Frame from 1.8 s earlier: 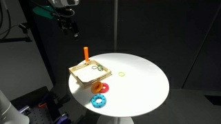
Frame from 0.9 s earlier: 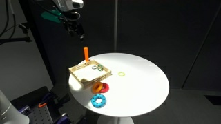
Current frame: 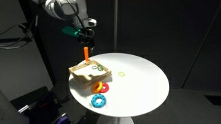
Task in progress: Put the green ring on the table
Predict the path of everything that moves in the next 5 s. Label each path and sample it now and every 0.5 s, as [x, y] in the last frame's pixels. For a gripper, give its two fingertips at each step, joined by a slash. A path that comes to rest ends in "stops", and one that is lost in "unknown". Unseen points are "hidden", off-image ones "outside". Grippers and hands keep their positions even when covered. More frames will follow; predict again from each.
gripper: [91, 53]/[84, 50] [95, 60]/[88, 57] [95, 61]/[88, 58] [96, 63]/[89, 60] [99, 68]/[92, 65] [101, 72]/[95, 69] [103, 70]/[97, 67] stops

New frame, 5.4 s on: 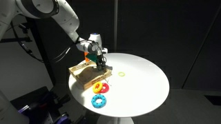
dark green ring: [100, 68] [100, 67] [101, 66] [103, 67] [105, 70] [106, 74] [108, 83] [113, 94] stops
gripper: [103, 69]/[98, 66] [103, 69]/[99, 67] [104, 68]/[100, 65] [106, 68]/[103, 65] [108, 70]/[105, 67] [109, 77]/[105, 73] [108, 83]/[104, 79] [107, 84]/[102, 79] [103, 80]/[97, 74] [102, 69]/[96, 64] [100, 58]/[94, 54]

